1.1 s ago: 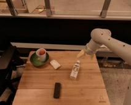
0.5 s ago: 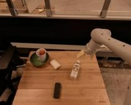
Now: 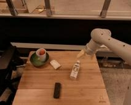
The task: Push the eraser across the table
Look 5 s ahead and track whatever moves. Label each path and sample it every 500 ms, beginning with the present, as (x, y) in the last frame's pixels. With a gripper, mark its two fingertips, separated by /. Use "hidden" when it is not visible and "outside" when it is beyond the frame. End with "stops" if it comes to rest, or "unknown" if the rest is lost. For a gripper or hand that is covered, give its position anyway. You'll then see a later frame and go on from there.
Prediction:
robot's right gripper: (78, 59)/(90, 60) (78, 59)/(90, 60) (82, 59)/(86, 60) (80, 63)/(81, 63) (75, 69)/(76, 69) (74, 72)/(75, 71) (68, 79)/(69, 79) (66, 82)/(67, 82) (66, 84)/(66, 84) (64, 89)/(65, 88) (62, 90)/(62, 90)

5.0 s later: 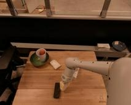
black eraser: (57, 90) (55, 90) (51, 91) (49, 93) (48, 94) (48, 94) (47, 94) (47, 94) (47, 94) (47, 94) (46, 95)
robot's right gripper: (62, 90)/(62, 90) (59, 88)/(60, 88) (54, 88)/(54, 88) (50, 90)/(51, 89) (48, 91)/(49, 91) (47, 93)/(48, 93) (48, 93)/(48, 93) (48, 92)/(49, 92) (50, 92)/(50, 92) (52, 90)/(52, 90) (50, 93)/(50, 92)

